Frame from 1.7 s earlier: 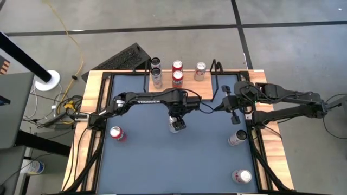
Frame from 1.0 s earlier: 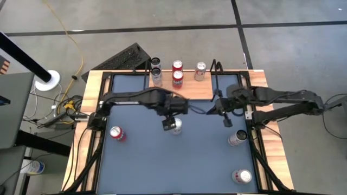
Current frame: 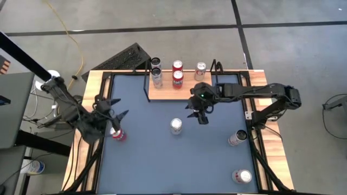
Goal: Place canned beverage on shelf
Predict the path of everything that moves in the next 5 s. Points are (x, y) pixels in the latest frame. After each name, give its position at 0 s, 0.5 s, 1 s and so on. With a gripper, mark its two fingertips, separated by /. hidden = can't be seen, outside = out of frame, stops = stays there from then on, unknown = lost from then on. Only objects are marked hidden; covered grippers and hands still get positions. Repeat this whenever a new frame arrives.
red soda can: (118, 134) (118, 134) (118, 134) (118, 134) (118, 134) (118, 136) (118, 143) (119, 151) stops
robot's left gripper: (123, 100)/(129, 112) (123, 104)/(125, 119) (120, 93)/(127, 105) (118, 91)/(125, 102) (124, 98)/(130, 109) (126, 102)/(129, 112) (129, 108)/(129, 118) (131, 118)/(129, 129) (128, 107)/(130, 118) (125, 101)/(129, 112) (124, 100)/(128, 110)
robot's right gripper: (187, 116)/(186, 109) (183, 123)/(180, 115) (180, 124)/(176, 115) (180, 124)/(177, 113) (180, 126)/(175, 115) (180, 128)/(175, 117) (181, 132)/(176, 121) (184, 135)/(179, 124) (184, 135)/(178, 124) (183, 136)/(178, 125) (180, 134)/(175, 123)

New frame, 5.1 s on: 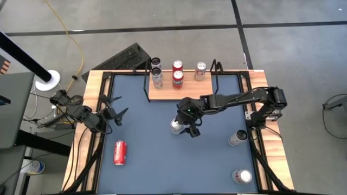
robot's left gripper: (123, 97)/(128, 107) (128, 107)/(130, 120) (126, 122)/(121, 137) (127, 121)/(122, 136) (132, 110)/(137, 120) (122, 121)/(130, 131) (126, 124)/(132, 135) stops

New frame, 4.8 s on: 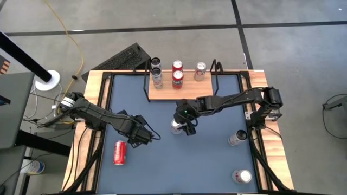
silver soda can: (176, 126) (176, 126) (178, 125) (184, 116) (194, 92) (200, 84) (198, 84) stops
robot's right gripper: (178, 128)/(174, 117) (178, 129)/(175, 118) (178, 128)/(175, 118) (184, 119)/(181, 110) (193, 92)/(193, 83) (199, 84)/(200, 75) (197, 85)/(197, 76) (197, 85)/(199, 75) (196, 83)/(197, 73) (191, 84)/(193, 74) (191, 79)/(191, 79)

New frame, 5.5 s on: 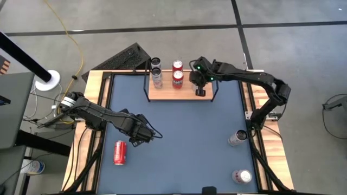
robot's left gripper: (129, 122)/(135, 133) (129, 122)/(135, 133) (129, 122)/(135, 133) (129, 122)/(135, 134) (129, 123)/(135, 134) (127, 126)/(134, 136) (116, 138)/(126, 146) (115, 147)/(127, 152) (113, 149)/(125, 152) (116, 150)/(127, 153) (119, 150)/(128, 154)
robot's right gripper: (192, 82)/(192, 82) (196, 82)/(196, 82) (191, 79)/(191, 79) (193, 76)/(193, 76) (194, 76)/(194, 76) (192, 85)/(192, 85) (198, 101)/(198, 101) (197, 114)/(197, 114) (199, 123)/(199, 123) stops

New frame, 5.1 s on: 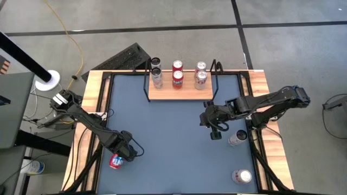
red soda can: (119, 157) (145, 137) (163, 121) (160, 112) (161, 96) (168, 84) (169, 78) (170, 84) (171, 88) stops
robot's left gripper: (121, 149)/(129, 154) (154, 125)/(161, 132) (161, 109)/(168, 117) (156, 99)/(163, 107) (157, 84)/(164, 87) (164, 72)/(169, 74) (167, 67)/(170, 68) (170, 74)/(173, 76) (171, 77)/(173, 79) stops
robot's right gripper: (200, 125)/(200, 125) (193, 127)/(193, 127) (184, 125)/(184, 125) (182, 118)/(182, 113) (187, 108)/(190, 99) (188, 102)/(190, 94) (185, 94)/(184, 92) (179, 96)/(176, 99) (180, 103)/(178, 106) stops

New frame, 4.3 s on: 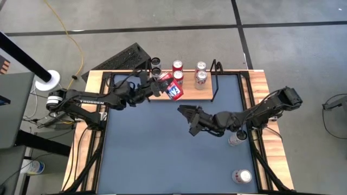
red soda can: (171, 86) (171, 89) (171, 91) (171, 94) (172, 96) (172, 100) (173, 102) (174, 106) (176, 111) (176, 114) (174, 110)
robot's left gripper: (171, 75)/(172, 77) (171, 76)/(173, 79) (171, 78)/(173, 81) (172, 83)/(174, 87) (176, 87)/(179, 91) (177, 93)/(180, 98) (178, 96)/(182, 101) (181, 100)/(184, 105) (182, 106)/(186, 112) (182, 113)/(186, 119) (178, 100)/(182, 107)
robot's right gripper: (180, 106)/(178, 109) (180, 102)/(178, 104) (180, 97)/(177, 99) (178, 101)/(176, 105) (177, 103)/(175, 107) (177, 106)/(177, 111) (176, 109)/(176, 114) (176, 110)/(175, 115) (175, 113)/(172, 119) (173, 115)/(170, 121) (174, 113)/(172, 113)

